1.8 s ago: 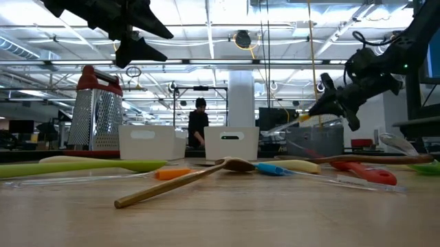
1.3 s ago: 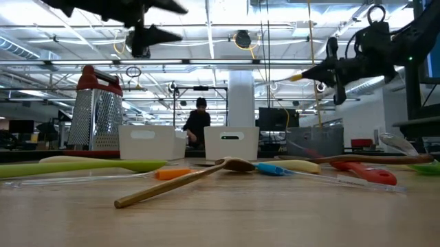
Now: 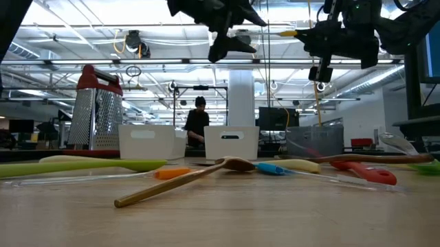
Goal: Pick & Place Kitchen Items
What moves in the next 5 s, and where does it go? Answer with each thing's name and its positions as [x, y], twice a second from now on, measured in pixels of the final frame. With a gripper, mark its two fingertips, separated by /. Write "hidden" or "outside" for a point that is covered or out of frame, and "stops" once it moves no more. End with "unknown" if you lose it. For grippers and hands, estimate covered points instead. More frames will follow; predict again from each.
yellow silicone brush with clear handle: [266, 33] [264, 34] [263, 35] [261, 32] [262, 16] [267, 20] [272, 20] [262, 26] [268, 18] [276, 21] [276, 25]
robot's left gripper: [255, 50]/[264, 24] [261, 41]/[265, 25] [263, 28]/[263, 28] [257, 42]/[257, 41] [268, 19]/[268, 19] [274, 18]/[274, 18] [275, 19]/[275, 19] [264, 23]/[264, 23] [273, 18]/[273, 18] [281, 19]/[281, 19] [280, 20]/[280, 20]
robot's right gripper: [294, 34]/[294, 34] [293, 32]/[293, 32] [290, 27]/[289, 29] [289, 24]/[287, 36] [276, 33]/[274, 46] [272, 21]/[270, 35] [270, 18]/[268, 32] [272, 16]/[269, 30] [271, 18]/[269, 32] [270, 20]/[268, 33] [269, 27]/[269, 28]

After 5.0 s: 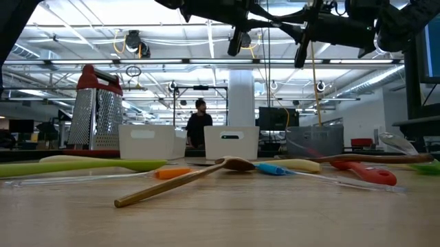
yellow silicone brush with clear handle: [276, 25] [277, 29] [293, 74] [308, 96] [306, 112] [305, 114] [304, 116] [303, 120] [303, 122] stops
robot's left gripper: [280, 20]/[280, 20] [275, 26]/[277, 18] [248, 48]/[252, 38] [235, 67]/[239, 60] [233, 68]/[237, 62] [232, 70]/[236, 64] [228, 74]/[232, 68] [226, 75]/[229, 70] stops
robot's right gripper: [269, 27]/[269, 28] [271, 42]/[271, 42] [288, 78]/[288, 78] [304, 101]/[304, 101] [301, 114]/[302, 114] [300, 112]/[302, 116] [300, 112]/[302, 116] [300, 114]/[302, 116] [303, 117]/[304, 118] [303, 114]/[303, 114] [306, 116]/[307, 117]

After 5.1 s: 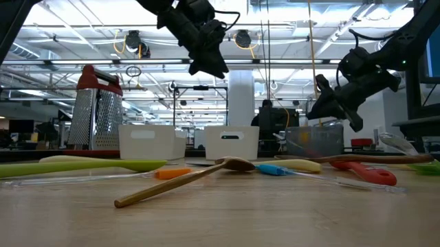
yellow silicone brush with clear handle: [306, 122] [306, 136] [306, 142] stops
robot's left gripper: [223, 78]/[226, 72] [220, 80]/[223, 74] [220, 79]/[223, 72] [242, 45]/[246, 35] [249, 12]/outside [239, 20]/[246, 7] [217, 43]/[223, 30] [180, 61]/[184, 49] [177, 63]/[178, 50] [179, 65]/[180, 54] [174, 72]/[175, 62]
robot's right gripper: [306, 117]/[307, 118] [304, 113]/[309, 120] [300, 84]/[303, 91] [328, 65]/[329, 69] [359, 42]/[358, 45] [362, 50]/[361, 52] [421, 44]/[421, 45] [420, 66]/[421, 66] [424, 67]/outside [378, 78]/[411, 95] [348, 93]/[378, 104]

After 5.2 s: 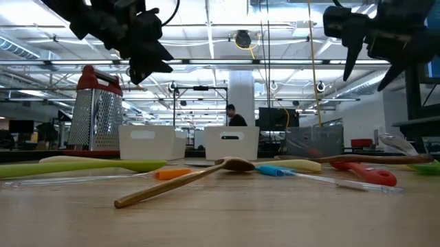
green silicone spatula with clear handle: [412, 155] [412, 155] [412, 155] [412, 155] [412, 155] [412, 156] [412, 156] [414, 156] [423, 156] [426, 158] [425, 161]
robot's left gripper: [173, 71]/[172, 60] [168, 70]/[166, 58] [167, 70]/[165, 59] stops
robot's right gripper: [347, 83]/[378, 91] [406, 106]/outside [400, 131]/outside [403, 151]/outside [406, 174]/outside [411, 181]/outside [405, 180]/outside [404, 180]/outside [418, 192]/outside outside outside

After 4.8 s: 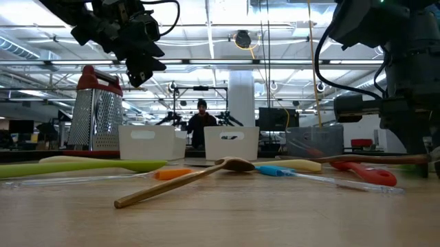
green silicone spatula with clear handle: [425, 160] [426, 163] [358, 108] [299, 72] [294, 81] [303, 94] [305, 105] [307, 117] [309, 129] [311, 141] [311, 143]
robot's left gripper: [166, 68]/[163, 56] [166, 68]/[164, 56] [166, 68]/[164, 56] [168, 65]/[166, 53] [168, 65]/[166, 53] [172, 61]/[170, 49] stops
robot's right gripper: outside outside [364, 120]/[369, 122] [278, 82]/[280, 84] [284, 82]/[285, 84] [299, 99]/[301, 101] [298, 113]/[300, 114] [299, 117]/[302, 119] [299, 115]/[303, 119] [293, 88]/[293, 88] [289, 79]/[290, 80]

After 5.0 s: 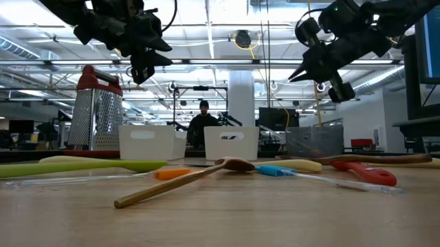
robot's left gripper: [172, 63]/[171, 51] [174, 68]/[173, 57] [174, 69]/[174, 58] [171, 72]/[171, 62] [157, 57]/[153, 46] [142, 66]/[133, 52] [176, 89]/[178, 76] [160, 134]/[169, 123] [180, 124]/[189, 110] [181, 129]/[200, 104] [174, 134]/[197, 92]
robot's right gripper: [289, 79]/[290, 80] [335, 110]/[335, 110] [342, 106]/[342, 106] [319, 84]/[319, 84] [289, 89]/[289, 89] [296, 83]/[296, 83] [328, 76]/[328, 76] [353, 70]/[353, 70] [356, 80]/[356, 80] [356, 80]/[356, 80] [367, 68]/[367, 68]

